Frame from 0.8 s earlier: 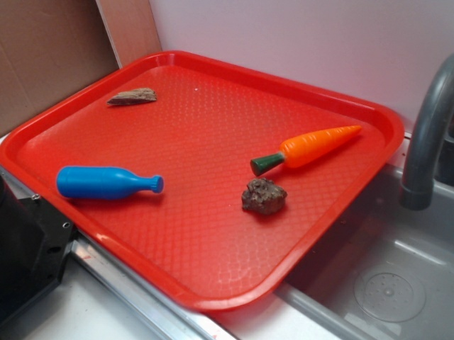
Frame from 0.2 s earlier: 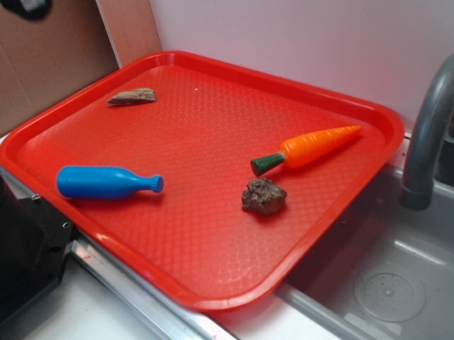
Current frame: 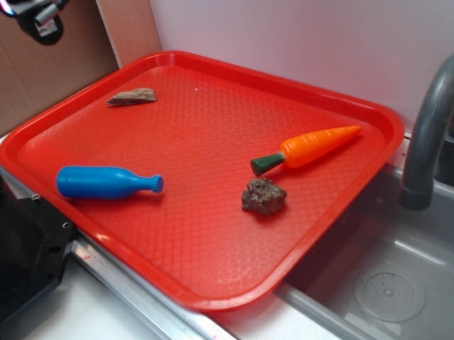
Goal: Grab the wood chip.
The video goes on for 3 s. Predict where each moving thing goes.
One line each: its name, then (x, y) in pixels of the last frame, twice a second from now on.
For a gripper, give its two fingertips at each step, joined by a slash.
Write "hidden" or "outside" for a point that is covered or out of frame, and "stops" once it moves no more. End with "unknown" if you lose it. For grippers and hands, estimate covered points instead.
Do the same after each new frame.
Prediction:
robot's right gripper: (18, 15)/(50, 36) (91, 39)/(105, 60) (131, 64)/(139, 90) (134, 81)/(139, 107) (132, 81)/(136, 108) (139, 93)/(140, 107) (146, 95)/(148, 108)

